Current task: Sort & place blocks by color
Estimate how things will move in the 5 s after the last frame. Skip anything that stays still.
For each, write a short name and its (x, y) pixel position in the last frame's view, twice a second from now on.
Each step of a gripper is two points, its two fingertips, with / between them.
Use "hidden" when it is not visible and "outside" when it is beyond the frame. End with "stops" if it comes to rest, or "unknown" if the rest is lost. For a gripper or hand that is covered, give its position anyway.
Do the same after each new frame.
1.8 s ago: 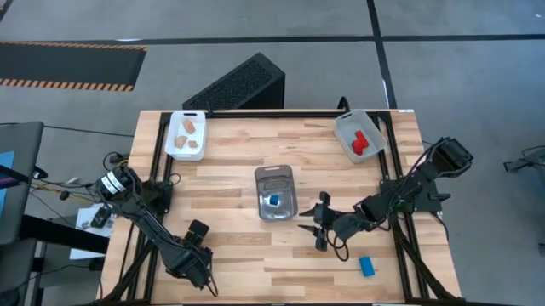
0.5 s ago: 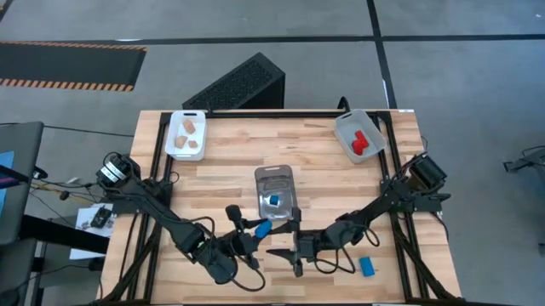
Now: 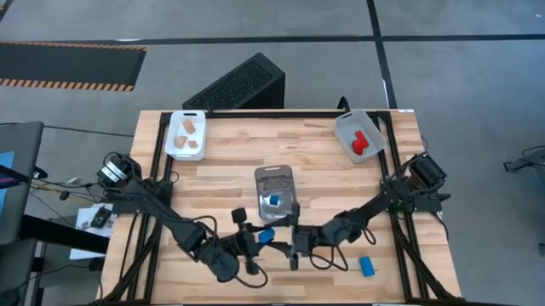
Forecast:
blue cylinder block: (267, 235) (267, 234) (272, 220) (273, 200) (269, 183) hidden (272, 196) stops
robot's left gripper: (271, 228)/(273, 235) (273, 226)/(275, 233) (268, 221)/(272, 230) (246, 214)/(254, 227) (246, 207)/(254, 220) (245, 206)/(253, 219) (247, 206)/(255, 218) (298, 236)/(298, 251) (336, 242)/(330, 256) (367, 233)/(366, 249) (365, 252)/(364, 268)
robot's right gripper: (264, 241)/(265, 223) (261, 241)/(261, 224) (262, 230)/(263, 222) (278, 197)/(279, 189) (266, 192)/(267, 185) (267, 197)/(268, 188) (271, 204)/(271, 190) (322, 250)/(317, 233) (363, 251)/(360, 237) (403, 265)/(408, 252) (404, 262)/(407, 248)

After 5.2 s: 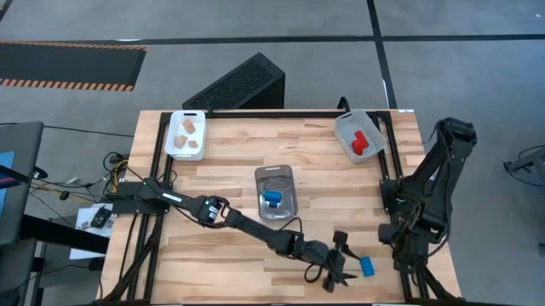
blue rectangular block: (366, 266) (366, 266) (361, 264) (355, 262) (353, 260) (352, 259) (350, 257) (347, 250) (341, 243) (334, 236) (315, 217)
robot's left gripper: (362, 260)/(359, 276) (359, 255)/(357, 270) (358, 246)/(358, 262) (339, 226)/(343, 241) (324, 214)/(327, 228) (332, 245)/(330, 260) (333, 241)/(332, 257) (337, 248)/(335, 264) (341, 239)/(339, 255) (341, 245)/(340, 252) (312, 211)/(312, 217)
robot's right gripper: (397, 260)/(398, 246) (382, 274)/(381, 259) (370, 278)/(370, 263) (358, 269)/(359, 254) (364, 264)/(366, 249) (358, 270)/(363, 257) (352, 267)/(358, 254) (352, 256)/(354, 249) (346, 255)/(348, 246) (342, 255)/(345, 245) (347, 238)/(354, 225)

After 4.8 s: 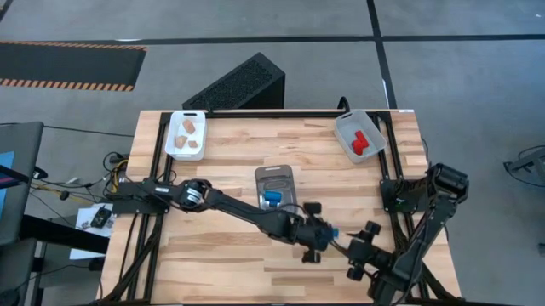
blue rectangular block: (330, 232) (293, 195) (275, 191) (275, 187) (278, 184) stops
robot's left gripper: (329, 230)/(329, 236) (289, 191)/(289, 197) (268, 183)/(269, 188) (270, 181)/(272, 189) (272, 181)/(274, 190) (285, 174)/(287, 184) (244, 155)/(247, 164) (218, 153)/(220, 160) (212, 160)/(212, 160) (213, 165)/(213, 165) (217, 175)/(217, 175)
robot's right gripper: (341, 246)/(346, 233) (352, 241)/(359, 228) (353, 240)/(360, 227) (336, 220)/(344, 207) (332, 216)/(340, 204) (322, 210)/(328, 198) (305, 187)/(304, 177) (334, 170)/(334, 170) (343, 172)/(343, 171) (340, 177)/(340, 177) (340, 178)/(340, 176)

